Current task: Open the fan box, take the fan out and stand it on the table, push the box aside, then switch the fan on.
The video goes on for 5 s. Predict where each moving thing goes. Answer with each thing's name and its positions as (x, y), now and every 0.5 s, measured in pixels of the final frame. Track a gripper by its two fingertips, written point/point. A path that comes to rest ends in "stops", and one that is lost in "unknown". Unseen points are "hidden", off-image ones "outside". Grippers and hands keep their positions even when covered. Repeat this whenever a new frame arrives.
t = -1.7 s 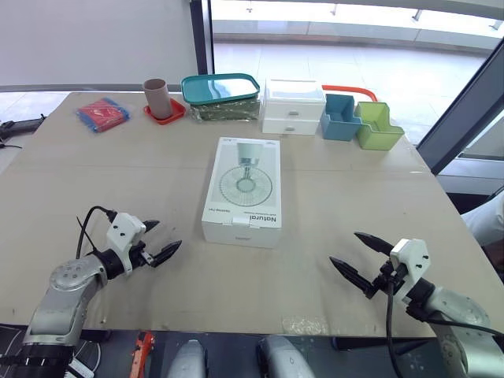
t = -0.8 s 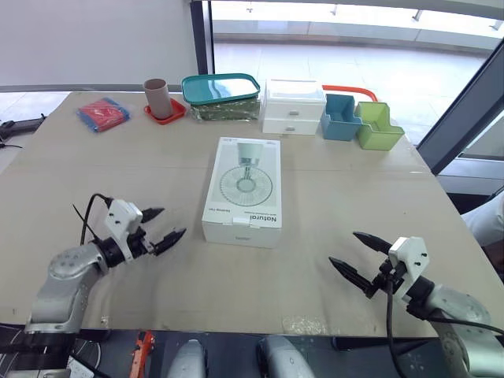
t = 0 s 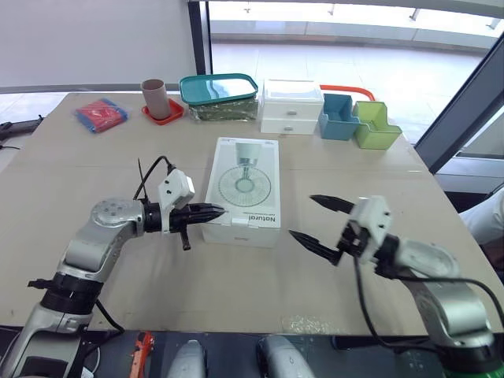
right gripper: (309, 196)/(288, 230) (292, 188)/(273, 223) (276, 180)/(258, 216) (259, 172)/(243, 209) (268, 167)/(249, 203) (266, 206)/(253, 246) (265, 238)/(258, 281) (279, 236)/(270, 274) (285, 238)/(271, 269) (283, 239)/(267, 267) (280, 237)/(264, 264)

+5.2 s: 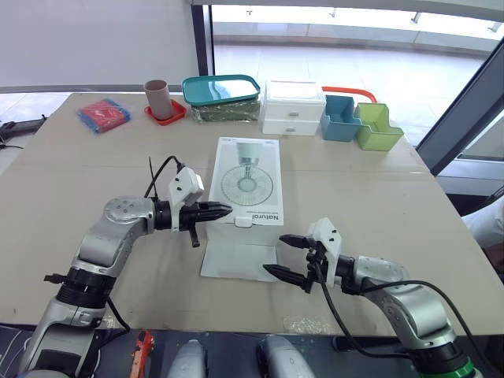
left gripper: (231, 208)/(232, 210) (231, 208)/(232, 210) (232, 208)/(233, 210) (233, 208)/(235, 211) (232, 207)/(233, 209) (230, 203)/(231, 205) (228, 199)/(229, 201) (220, 189)/(222, 191) (217, 177)/(218, 179) (217, 164)/(218, 166) (228, 190)/(229, 192)
right gripper: (279, 238)/(262, 265) (277, 241)/(261, 269) (276, 247)/(260, 278) (275, 250)/(260, 284) (279, 245)/(266, 276) (274, 249)/(267, 268) (270, 254)/(268, 259) (267, 237)/(266, 240) (266, 221)/(265, 224) (267, 208)/(267, 211) (268, 206)/(267, 208)

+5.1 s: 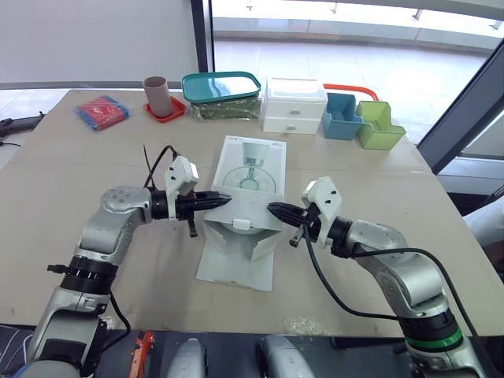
left gripper: (231, 197)/(232, 198) (231, 201)/(232, 203) (232, 201)/(233, 203) (233, 201)/(234, 203) (232, 201)/(233, 203) (233, 202)/(234, 204) (234, 203)/(235, 205) stops
right gripper: (268, 206)/(267, 208) (256, 207)/(255, 209) (256, 232)/(256, 235) (267, 244)/(267, 247) (286, 247)/(285, 250) (286, 231)/(285, 234) (282, 223)/(282, 226) (281, 222)/(280, 224) (281, 222)/(280, 224) (281, 222)/(280, 224) (302, 217)/(302, 220)

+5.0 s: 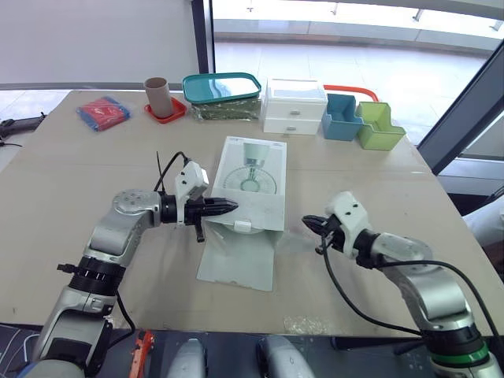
left gripper: (238, 204)/(239, 206) (239, 204)/(240, 206) (241, 203)/(241, 206) (241, 209)/(242, 212) (239, 226)/(239, 229) (232, 237)/(232, 239) (221, 232)/(221, 234) (212, 218)/(212, 221) (204, 210)/(205, 213) stops
right gripper: (302, 217)/(302, 220) (283, 196)/(282, 199) (265, 197)/(264, 200) (254, 207)/(253, 209) stops

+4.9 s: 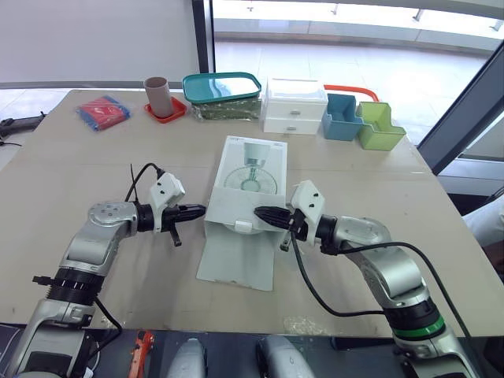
mint green desk fan: (249, 197) (249, 197) (249, 197) (249, 197) (249, 197) (249, 197) (249, 197) (250, 196) (256, 192) stops
left gripper: (206, 208)/(207, 211) (207, 208)/(208, 211) (206, 211)/(207, 213) (205, 217)/(205, 220) (209, 233)/(209, 236) (218, 244)/(219, 246) (224, 243)/(224, 245) (239, 230)/(240, 232) (225, 211)/(227, 213) (232, 228)/(233, 230) (235, 217)/(237, 220)

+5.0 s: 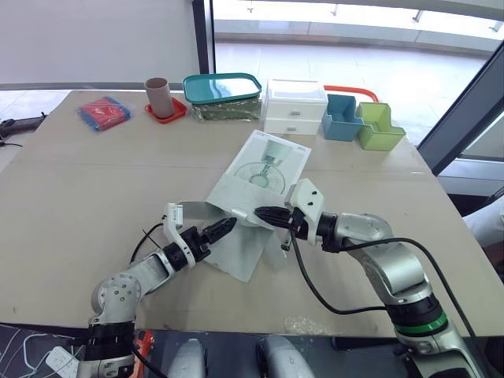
mint green desk fan: (257, 191) (257, 191) (257, 191) (257, 191) (258, 190) (259, 189) (256, 193) (248, 204) (239, 214) (224, 224) (221, 225)
left gripper: (235, 217)/(237, 220) (235, 220)/(236, 223) (239, 218)/(240, 221) (240, 214)/(242, 218) (241, 212)/(243, 216) (243, 212)/(245, 216) (241, 219)/(243, 222) (232, 233)/(233, 236) (222, 248)/(223, 251) (198, 269)/(199, 272) (174, 261)/(171, 271)

